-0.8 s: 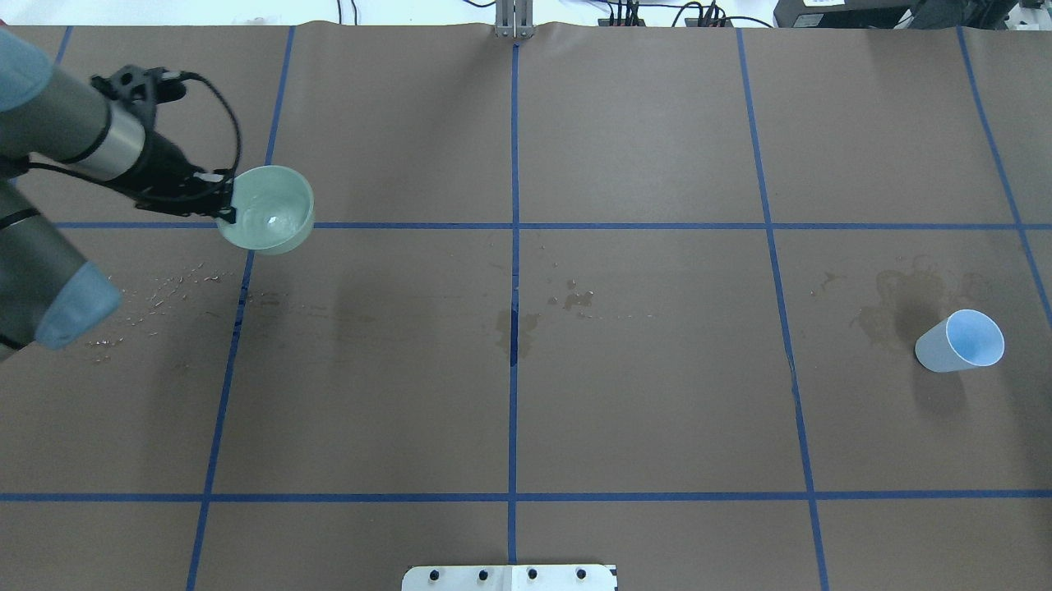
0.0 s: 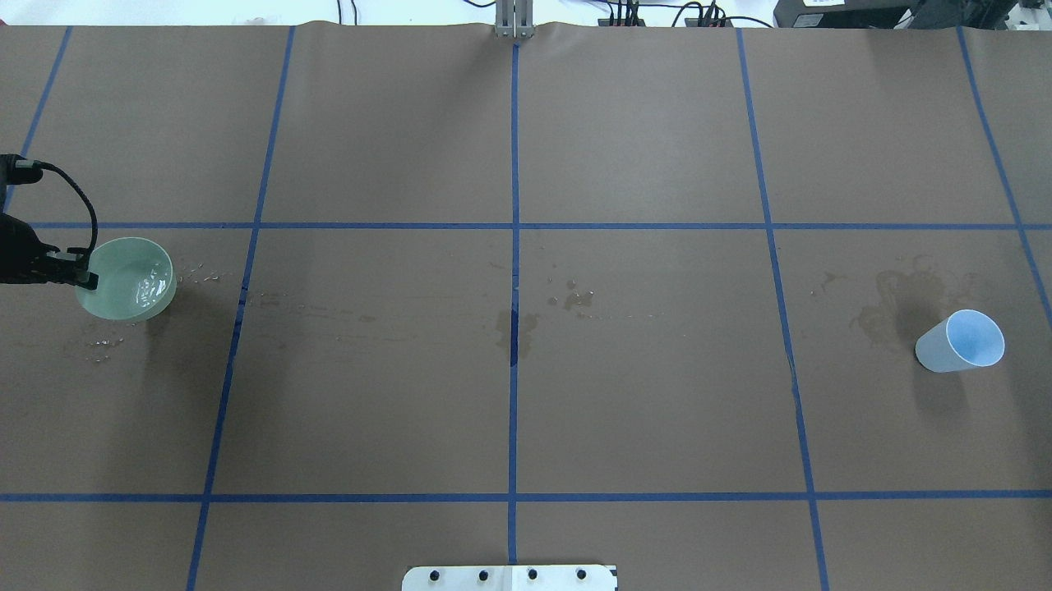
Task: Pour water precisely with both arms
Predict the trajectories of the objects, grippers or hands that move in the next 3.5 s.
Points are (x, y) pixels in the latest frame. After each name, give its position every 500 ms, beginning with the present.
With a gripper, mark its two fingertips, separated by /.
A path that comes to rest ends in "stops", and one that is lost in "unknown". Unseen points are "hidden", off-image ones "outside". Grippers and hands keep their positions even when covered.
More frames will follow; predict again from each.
robot's left gripper: (91, 284)/(92, 284) (80, 294)/(83, 294) (34, 268)/(85, 265) outside/(0, 205) outside outside outside outside

